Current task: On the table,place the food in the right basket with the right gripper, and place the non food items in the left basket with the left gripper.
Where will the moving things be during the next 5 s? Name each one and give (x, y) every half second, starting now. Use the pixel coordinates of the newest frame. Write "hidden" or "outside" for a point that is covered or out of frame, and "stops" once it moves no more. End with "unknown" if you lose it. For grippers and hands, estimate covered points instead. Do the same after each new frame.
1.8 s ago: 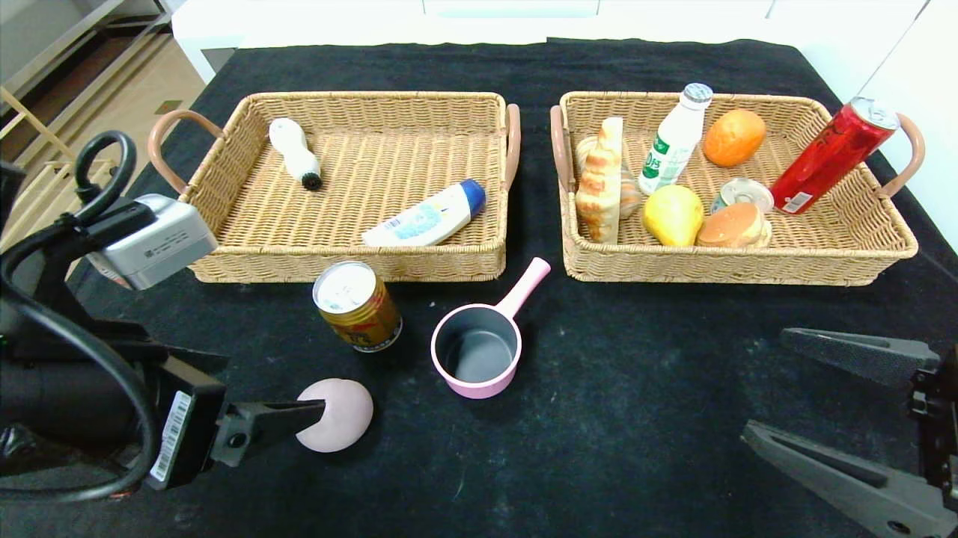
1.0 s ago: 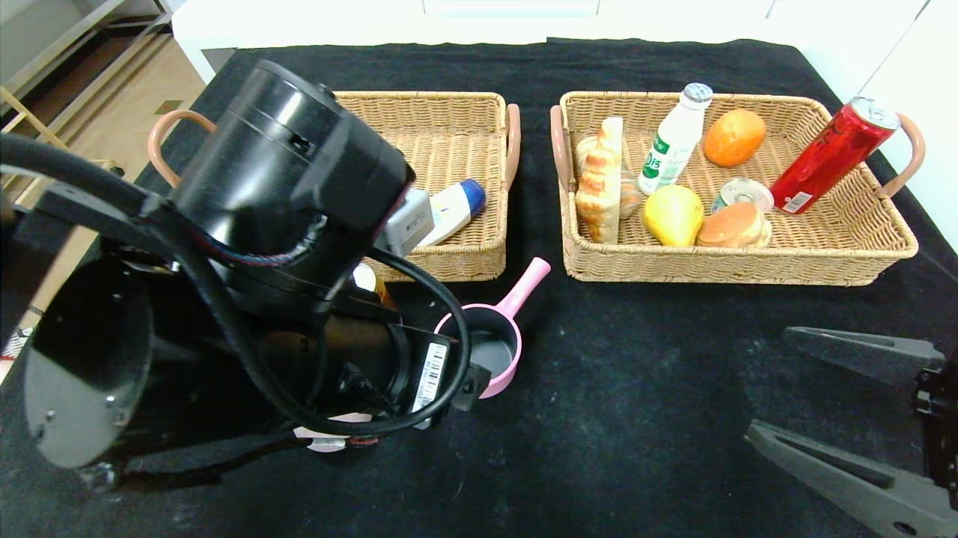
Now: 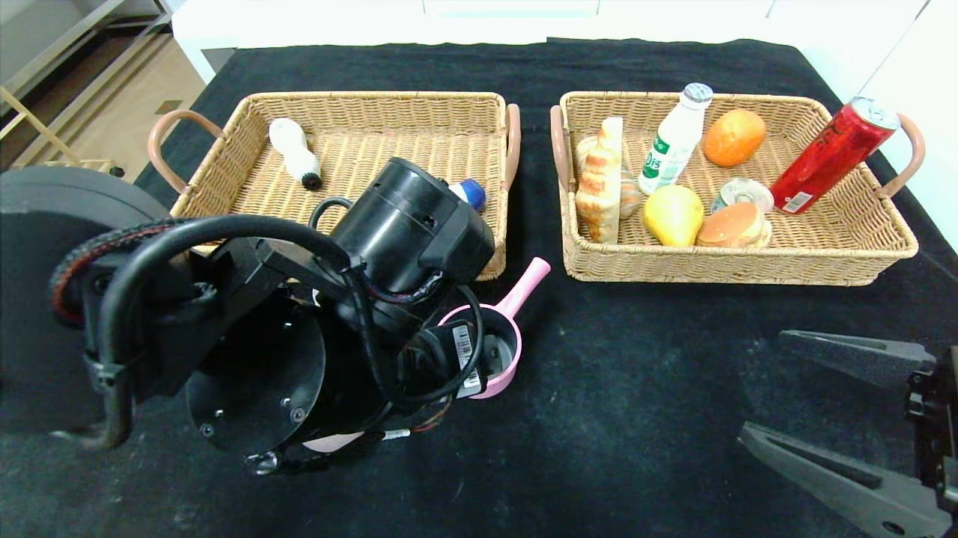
small pink saucepan: (484, 341) (484, 341) (484, 341) (484, 341) (485, 341) (499, 347) (509, 351) (508, 347) (505, 323) (500, 268) (467, 218)
robot's left gripper: (435, 372) (441, 359) (447, 363) (452, 358) (455, 361) (456, 366) (455, 366) (455, 366) (446, 344) (436, 293) (395, 219)

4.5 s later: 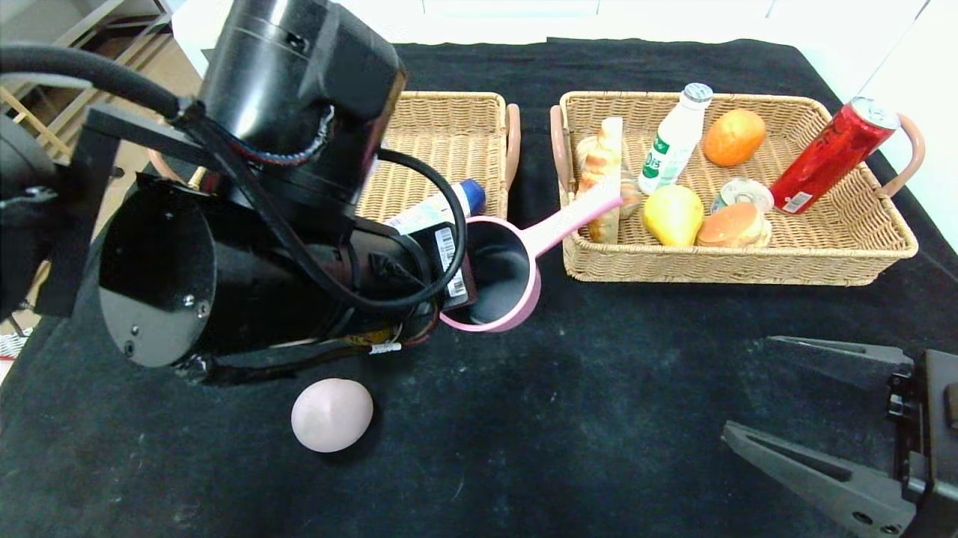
small pink saucepan: (500, 265) (465, 215) (430, 165) (397, 119) (401, 127) (404, 135) stops
robot's left gripper: (435, 287) (392, 215) (364, 164) (347, 142) (348, 148) (352, 164) (349, 165) (334, 187) (339, 238) (344, 278) (359, 295)
robot's right gripper: (779, 391) (780, 390) (784, 384) (785, 384) (787, 382) (791, 381) (791, 381) (797, 381) stops

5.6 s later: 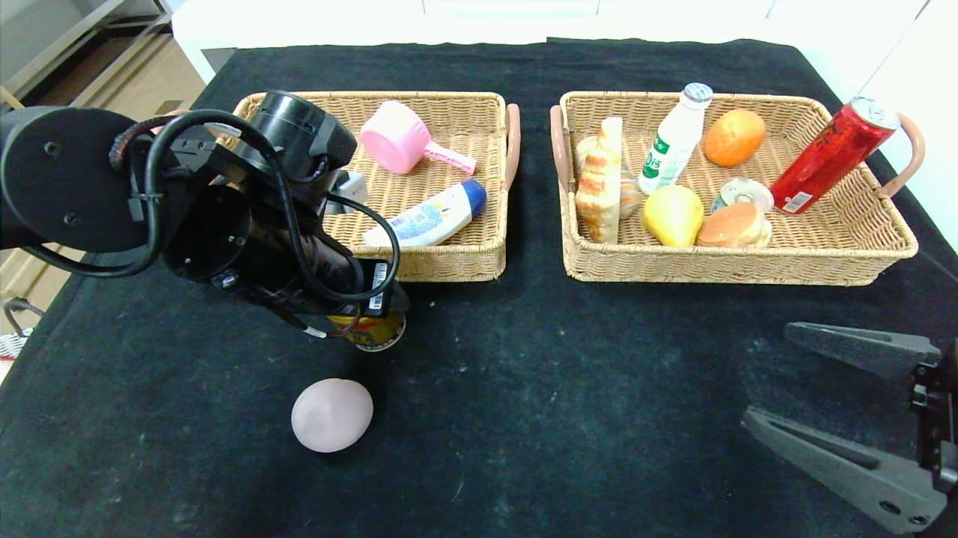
gold drink can: (362, 306) (363, 306) (373, 302) (469, 297) (551, 302) (597, 334) (608, 345) stops
robot's left gripper: (363, 299) (363, 300) (368, 295) (454, 285) (554, 287) (605, 320) (609, 331) (610, 332) (585, 334) (524, 323) (397, 351)
robot's right gripper: (800, 378) (797, 380) (804, 377) (816, 357) (884, 364) (925, 355) (921, 360) (919, 359) (930, 356) (924, 357) (896, 365)

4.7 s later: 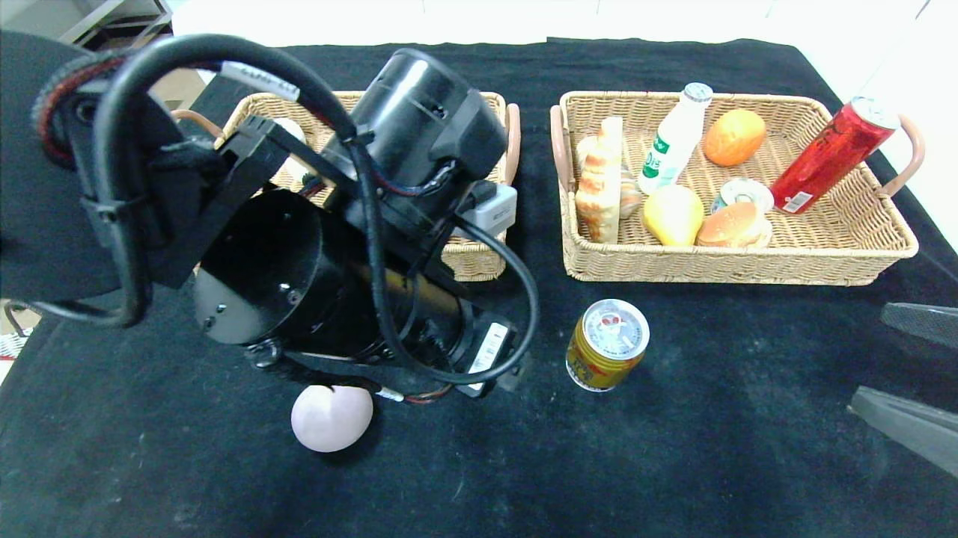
pale pink peach: (332, 414) (332, 414) (332, 414) (332, 414) (332, 414) (329, 414) (348, 413) (443, 414) (535, 432) (564, 446) (566, 444)
robot's left gripper: (474, 335) (357, 345) (322, 388) (332, 403) (332, 409) (333, 409) (345, 406) (442, 406) (540, 427) (566, 438) (568, 437)
robot's right gripper: (911, 361) (888, 368) (878, 371) (875, 372) (874, 372) (873, 374) (873, 375) (876, 370) (886, 358) stops

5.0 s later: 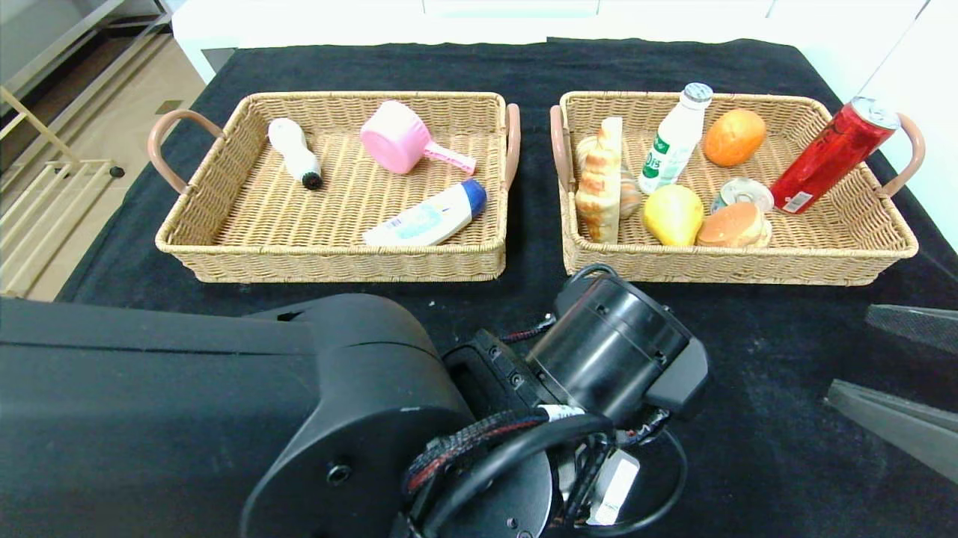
robot's left gripper: (568, 437) (568, 436) (556, 432) (533, 413) (482, 385) (442, 372) (402, 375) (391, 364) (382, 353) (366, 340) (351, 328)
robot's right gripper: (887, 358) (884, 362) (885, 365) (877, 368) (850, 364) (826, 368) (807, 376) (789, 342) (701, 307) (647, 300) (616, 317)

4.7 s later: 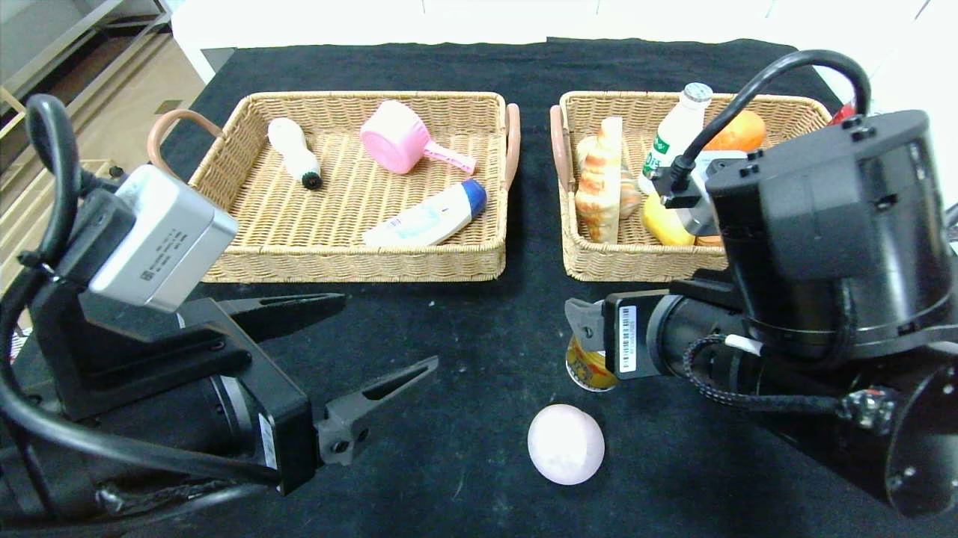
gold drink can: (608, 345) (608, 345) (608, 345) (608, 345) (610, 345) (629, 322) (660, 282) (691, 243) (738, 194) (751, 155) (739, 145)
robot's right gripper: (633, 305) (611, 322) (602, 327) (602, 325) (604, 323) (604, 326) (624, 298) (695, 218) (747, 158) (764, 122) (751, 125)

